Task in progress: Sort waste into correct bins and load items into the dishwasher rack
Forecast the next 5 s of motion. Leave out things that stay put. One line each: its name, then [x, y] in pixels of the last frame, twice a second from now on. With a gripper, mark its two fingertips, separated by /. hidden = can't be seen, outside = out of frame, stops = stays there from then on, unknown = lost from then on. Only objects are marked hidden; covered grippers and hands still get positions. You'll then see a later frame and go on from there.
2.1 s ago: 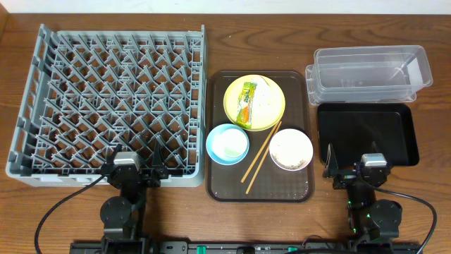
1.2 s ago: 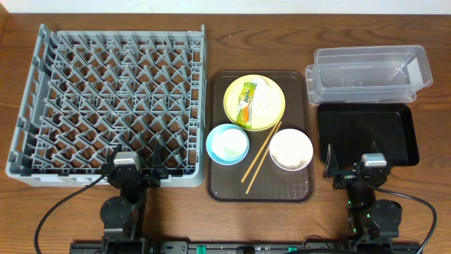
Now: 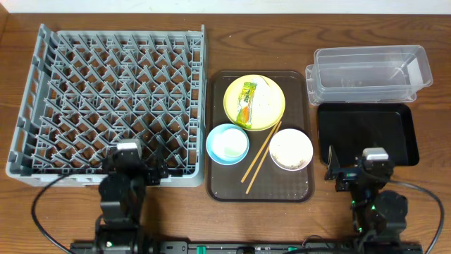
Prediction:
green and orange snack wrapper: [246, 104] [246, 104] [246, 104] [246, 104] [246, 104] [246, 104] [246, 104] [246, 104] [249, 102] [278, 83] [330, 62]
robot's left gripper: [124, 146]/[158, 144] [123, 133]/[159, 131] [121, 132]/[158, 130] [131, 118]/[164, 117] [181, 79]/[212, 85] [173, 93]/[204, 96] [100, 115]/[134, 102] stops
robot's right gripper: [332, 147]/[371, 145] [332, 136]/[371, 134] [329, 132]/[367, 129] [329, 132]/[367, 129] [329, 132]/[367, 129] [324, 109]/[360, 105] [280, 86]/[310, 76] [247, 99]/[275, 91] [252, 105]/[259, 103] [281, 74]/[281, 74] [360, 58]/[360, 58]

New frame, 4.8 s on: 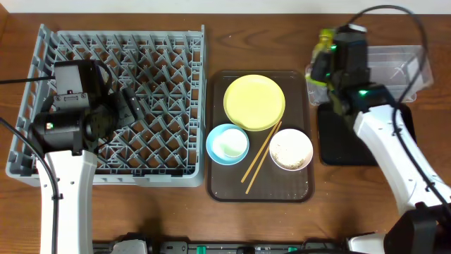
green and orange snack wrapper: [322, 56] [343, 71] [343, 74] [341, 75] stops
crumpled white napkin: hidden [356, 77] [356, 80] [356, 84] [356, 87] stops
pinkish white bowl: [291, 150] [291, 150] [291, 150] [291, 150] [291, 150] [291, 150] [291, 150] [291, 150] hidden [305, 125] [339, 125]
robot's left gripper: [101, 117]/[135, 104] [101, 117]/[135, 104] [101, 117]/[135, 104] [102, 122]/[136, 109] [101, 122]/[136, 109] [101, 123]/[136, 109] [101, 123]/[136, 109] [101, 123]/[136, 109] [101, 123]/[136, 109] [108, 121]/[143, 110] [129, 130]/[167, 129]
robot's right gripper: [332, 57]/[332, 57] [363, 60]/[373, 70] [348, 64]/[367, 73] [299, 121]/[322, 119] [269, 151]/[284, 146] [270, 160]/[280, 157] [269, 164]/[274, 162] [273, 163]/[275, 162] [274, 160]/[274, 160] [289, 121]/[289, 121] [330, 119]/[330, 119]

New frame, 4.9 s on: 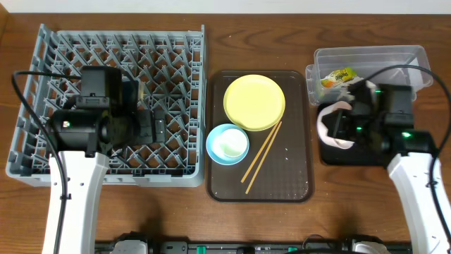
pinkish white bowl: [336, 125] [348, 128] [361, 128] [374, 128] [383, 129] [373, 128] [350, 119] [339, 106] [298, 90] [266, 102] [260, 106]
robot's right gripper: [324, 119]/[324, 119] [341, 121]/[341, 121] [346, 117]/[346, 117] [372, 115]/[372, 115] [401, 124]/[401, 124] [381, 117]/[381, 117] [359, 113]/[359, 113] [341, 103]/[341, 103] [285, 100]/[285, 100] [247, 113]/[248, 113] [244, 118]/[253, 111]

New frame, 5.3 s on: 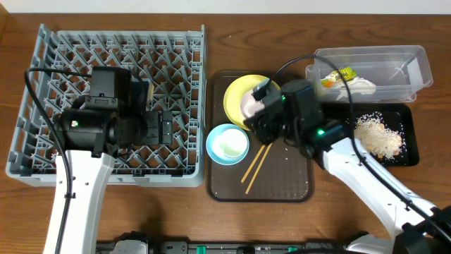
white cup: [231, 143] [239, 126] [246, 108] [254, 91] [249, 96] [251, 97] [242, 91] [189, 91] [135, 107] [138, 119] [142, 132]
robot's left gripper: [134, 128]/[171, 128] [134, 128]/[171, 128] [144, 122]/[179, 121] [210, 99]/[225, 98] [240, 101]/[244, 102] [255, 107]/[257, 108] [253, 104]/[258, 106] [174, 96]/[191, 93] [126, 133]/[146, 126] [131, 144]/[151, 138] [127, 150]/[155, 141]
robot's right gripper: [243, 125]/[253, 119] [243, 142]/[244, 142] [269, 105]/[269, 105] [269, 86]/[269, 86] [261, 89]/[261, 89] [257, 91]/[257, 91] [257, 91]/[258, 90] [264, 112]/[266, 111] [295, 121]/[298, 121] [301, 122]/[305, 121] [300, 123]/[306, 122]

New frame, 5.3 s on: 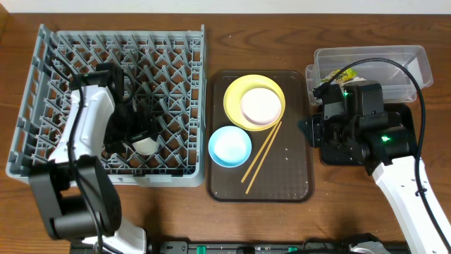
light blue bowl: [230, 146] [230, 146] [230, 146] [230, 146] [230, 146] [212, 123] [189, 91] [169, 72] [158, 60] [161, 59] [163, 58]
robot's left gripper: [126, 150]/[155, 140] [121, 129]/[153, 121] [199, 118]/[229, 127] [235, 146]/[256, 157] [243, 155]/[249, 158] [249, 144]/[250, 145] [199, 89]/[200, 89] [157, 65]/[158, 65] [162, 49]/[163, 49] [171, 47]/[171, 47] [159, 53]/[159, 51]
robot's right gripper: [299, 124]/[308, 122] [291, 129]/[300, 127] [308, 132]/[331, 134] [313, 134]/[337, 136] stops

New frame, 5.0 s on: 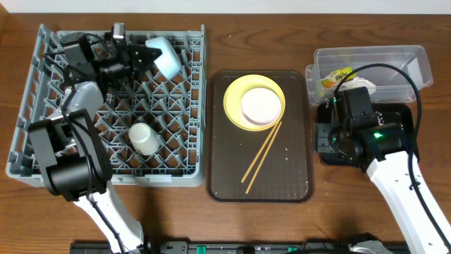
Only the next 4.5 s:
pinkish white bowl: [260, 106] [260, 106] [260, 106] [260, 106] [260, 106] [260, 106] [260, 106] [260, 106] [247, 97] [199, 90]
light blue bowl: [163, 58] [166, 73] [166, 73] [166, 73] [166, 73] [166, 73] [166, 73] [166, 73] [166, 73] hidden
robot's left gripper: [159, 53]/[159, 51] [156, 64]/[155, 49] [141, 63]/[141, 47] [137, 78]/[154, 63] [200, 84]/[230, 89] [246, 103]/[270, 118] [258, 112]/[275, 128] [261, 118]/[266, 122] [263, 108]/[264, 109] [211, 88]/[212, 88]
robot's right gripper: [315, 136]/[338, 138] [315, 136]/[338, 138] [315, 136]/[338, 138] [314, 136]/[339, 138] [325, 145]/[350, 150] [343, 149]/[369, 160] stops

